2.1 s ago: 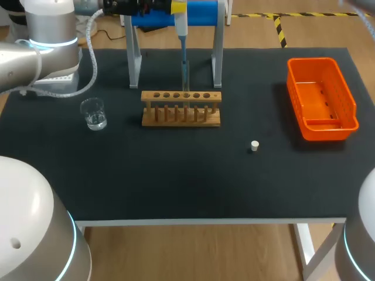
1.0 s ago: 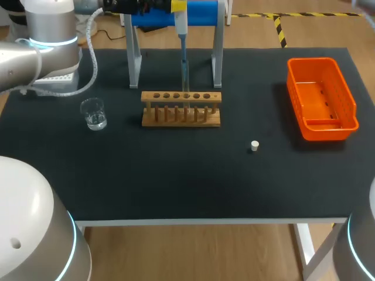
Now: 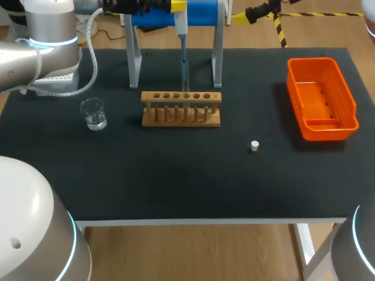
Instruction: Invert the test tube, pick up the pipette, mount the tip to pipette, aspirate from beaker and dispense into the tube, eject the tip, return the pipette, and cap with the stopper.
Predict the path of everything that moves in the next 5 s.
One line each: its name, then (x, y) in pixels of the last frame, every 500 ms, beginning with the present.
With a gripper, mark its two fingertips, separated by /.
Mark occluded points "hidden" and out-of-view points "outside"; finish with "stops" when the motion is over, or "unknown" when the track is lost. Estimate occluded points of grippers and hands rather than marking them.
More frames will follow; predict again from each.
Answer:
robot's right gripper: (231, 20)/outside (231, 23)/(232, 1) (244, 61)/(243, 39) (236, 82)/(233, 60) (232, 81)/(229, 59) (225, 78)/(222, 55) (204, 74)/(200, 51) (188, 73)/(184, 51) (182, 76)/(176, 55) (178, 80)/(175, 59) (177, 83)/(176, 63)

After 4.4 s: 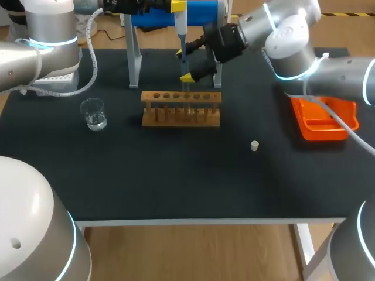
white and blue pipette: (182, 22) (182, 22) (182, 22) (182, 22) (182, 21) (182, 17) (184, 13) (185, 9) (186, 6) (187, 3) (179, 4)
clear pipette tip: (185, 78) (185, 78) (185, 78) (185, 78) (185, 77) (185, 73) (185, 68) (184, 62) (184, 57) (184, 51) (176, 54)
robot's left gripper: outside/(186, 3) outside/(186, 3) outside/(186, 3) outside/(186, 3) outside/(187, 2) outside outside outside outside outside outside

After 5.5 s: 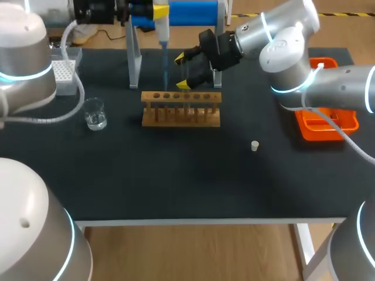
white and blue pipette: (162, 29) (173, 47) (181, 51) (189, 54) (195, 57) stops
clear pipette tip: (166, 86) (177, 104) (182, 107) (187, 110) (192, 113) stops
robot's left gripper: (168, 2)/(169, 7) (179, 22)/(180, 28) (191, 33)/(192, 39) (200, 35)/(200, 42) (203, 34)/(203, 40) stops
robot's right gripper: (176, 86)/(174, 65) (176, 86)/(174, 65) (176, 86)/(174, 65) (176, 86)/(174, 65) (176, 86)/(174, 65) (193, 87)/(190, 64) (220, 80)/(215, 57) (232, 79)/(227, 55) (237, 80)/(230, 55) (235, 78)/(227, 56) (216, 73)/(210, 51)

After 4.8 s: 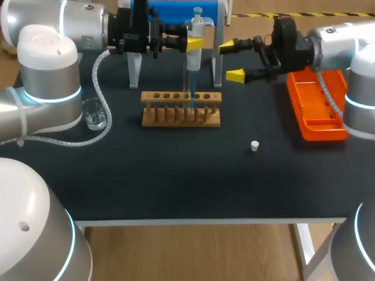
white and blue pipette: (195, 57) (195, 57) (195, 57) (195, 57) (197, 57) (209, 58) (230, 57) (277, 52) (313, 48) (333, 43) (354, 44)
clear pipette tip: (192, 113) (192, 113) (192, 113) (192, 113) (194, 113) (205, 112) (223, 110) (263, 102) (295, 96) (312, 91) (330, 91)
robot's left gripper: (203, 34)/(203, 40) (203, 34)/(203, 40) (203, 34)/(203, 40) (203, 34)/(203, 40) (203, 34)/(203, 40) (202, 32)/(203, 42) (202, 26)/(204, 48) stops
robot's right gripper: (224, 74)/(217, 52) (205, 74)/(201, 51) (191, 70)/(188, 47) (185, 66)/(183, 43) (184, 58)/(183, 50) (185, 58)/(185, 51) (219, 60)/(216, 53) (280, 51)/(277, 45) (318, 50)/(315, 44) (318, 50)/(316, 43) (353, 45)/(350, 39)

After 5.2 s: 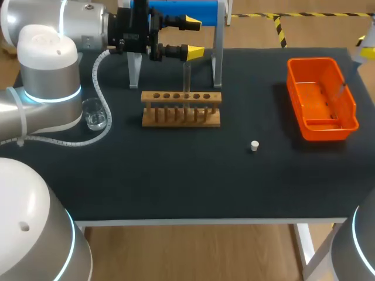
white and blue pipette: (365, 47) (365, 54) (364, 61) (364, 66) stops
clear pipette tip: (339, 93) (339, 99) (340, 105) (340, 109) stops
robot's left gripper: (202, 26)/(204, 48) (202, 26)/(204, 48) (202, 26)/(204, 48) (202, 26)/(204, 48) (211, 25)/(213, 48) (263, 5)/(267, 24) outside/(309, 13) (306, 2)/(309, 9) (307, 5)/(307, 5) (319, 10)/(319, 10) (351, 17)/(351, 17)
robot's right gripper: (359, 51)/(356, 44) (359, 63)/(355, 57) (359, 69)/(355, 62) stops

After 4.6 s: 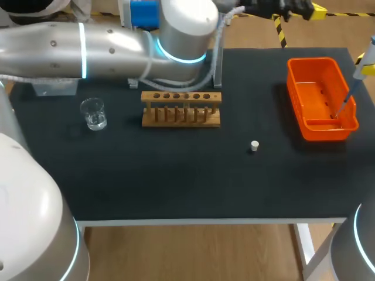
clear pipette tip: (340, 109) (340, 109) (340, 109) (340, 109) (340, 110) (341, 110) (340, 112) (335, 114) stops
robot's left gripper: (326, 12)/(326, 12) (355, 19)/(355, 19) (374, 24)/(374, 24) outside outside outside outside outside outside (373, 28)/(373, 28) (359, 18)/(368, 32)

